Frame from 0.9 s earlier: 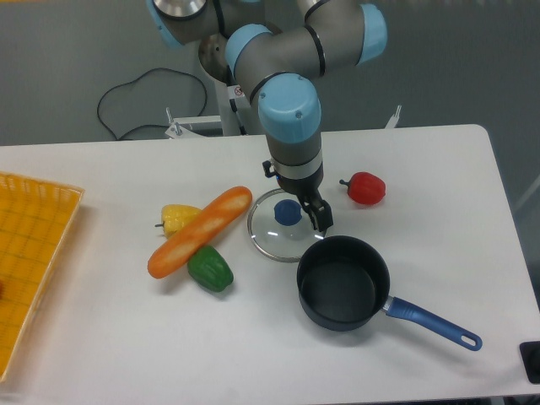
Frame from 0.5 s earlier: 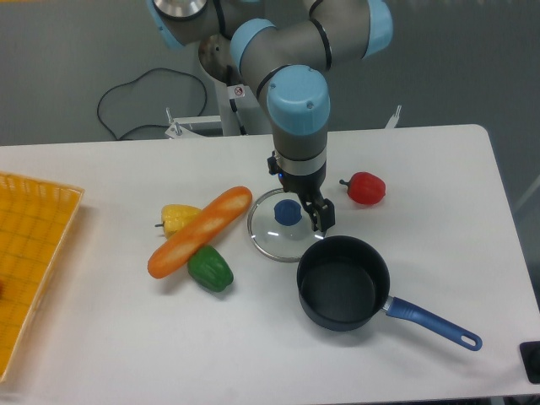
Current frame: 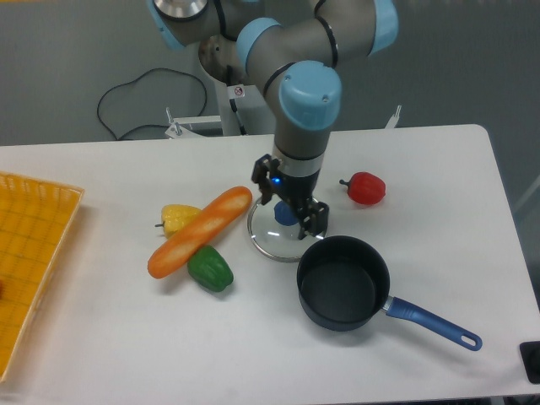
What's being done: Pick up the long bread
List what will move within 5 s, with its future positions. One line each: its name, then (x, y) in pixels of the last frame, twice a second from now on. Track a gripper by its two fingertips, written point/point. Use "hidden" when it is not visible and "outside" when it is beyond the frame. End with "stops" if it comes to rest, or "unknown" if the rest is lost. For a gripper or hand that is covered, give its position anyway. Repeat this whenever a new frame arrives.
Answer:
long bread loaf: (200, 232) (200, 232) (200, 232) (200, 232) (200, 232) (201, 232) (202, 232) (202, 232) (199, 228) (197, 222) (205, 212)
green bell pepper: (210, 269) (210, 269) (210, 269) (210, 269) (210, 269) (211, 269) (212, 268) (213, 267) (219, 274) (224, 278) (224, 278)
gripper: (306, 235)/(271, 205) (242, 237)/(209, 205) (180, 249)/(144, 221) (167, 261)/(134, 233) (171, 269)/(138, 241) (179, 269)/(147, 242) (164, 260)/(162, 259) (164, 258)/(164, 258) (164, 256)/(164, 256) (162, 245)/(162, 245) (167, 230)/(167, 230)

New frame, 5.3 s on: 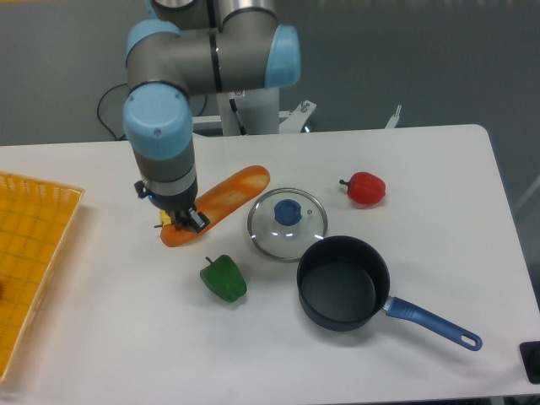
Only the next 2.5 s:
long bread loaf: (215, 206) (226, 204) (237, 202) stops
gripper: (179, 223)/(179, 223) (197, 218)/(197, 218) (199, 217)/(199, 217) stops

